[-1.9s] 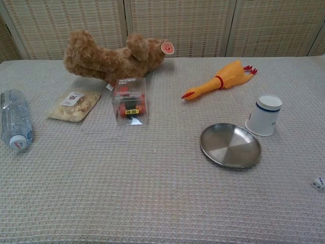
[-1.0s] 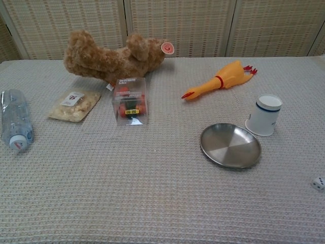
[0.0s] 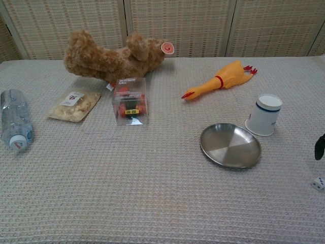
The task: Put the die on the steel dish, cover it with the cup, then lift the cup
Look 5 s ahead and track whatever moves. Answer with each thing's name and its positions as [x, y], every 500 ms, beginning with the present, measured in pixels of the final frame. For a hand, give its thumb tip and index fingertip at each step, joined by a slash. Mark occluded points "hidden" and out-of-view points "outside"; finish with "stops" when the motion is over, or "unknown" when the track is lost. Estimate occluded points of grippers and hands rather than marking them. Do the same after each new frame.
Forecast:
white die: [318, 184] [316, 182] [300, 185] [295, 171] [268, 152] [247, 143] [241, 146] stops
white paper cup: [264, 116] [264, 116] [264, 116] [264, 116] [264, 116] [264, 116] [264, 116] [264, 116] [262, 114] [250, 114] [243, 126]
right hand: [324, 170]/[318, 159] [323, 185]/[306, 176] [304, 189]/[295, 182] [300, 175]/[290, 168] [272, 156]/[264, 148] [257, 140]/[251, 129] [264, 119]/[252, 98] [273, 115]/[256, 86] [272, 115]/[262, 94] [262, 115]/[252, 92] [256, 126]/[243, 104]
left hand: outside outside [0, 85]/[3, 80] [1, 87]/[6, 84] stops

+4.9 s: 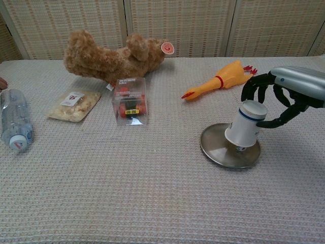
white paper cup: [245, 124] [236, 133] [224, 137] [222, 138] [224, 135] [226, 135] [225, 137] [224, 141] [227, 133] [227, 127] [262, 120]
round steel dish: [231, 145] [231, 145] [228, 147] [225, 151] [227, 148] [227, 151] [227, 152] [227, 151] [229, 148] stops
right hand: [257, 125]/[245, 102] [248, 134]/[236, 111] [231, 138]/[220, 115] [230, 140]/[218, 118] [232, 138]/[221, 115] [234, 139]/[223, 116] [234, 141]/[222, 117] [233, 144]/[221, 120] [237, 138]/[225, 114] [238, 133]/[225, 107] [271, 126]/[260, 100]

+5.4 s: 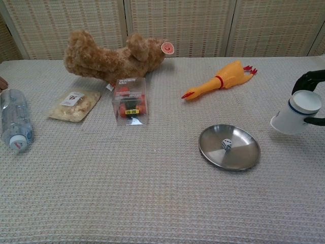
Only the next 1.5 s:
white paper cup: [296, 113] [296, 118] [290, 124] [289, 124]
right hand: [305, 120]/[295, 95] [314, 120]/[298, 84] [319, 119]/[300, 71] outside

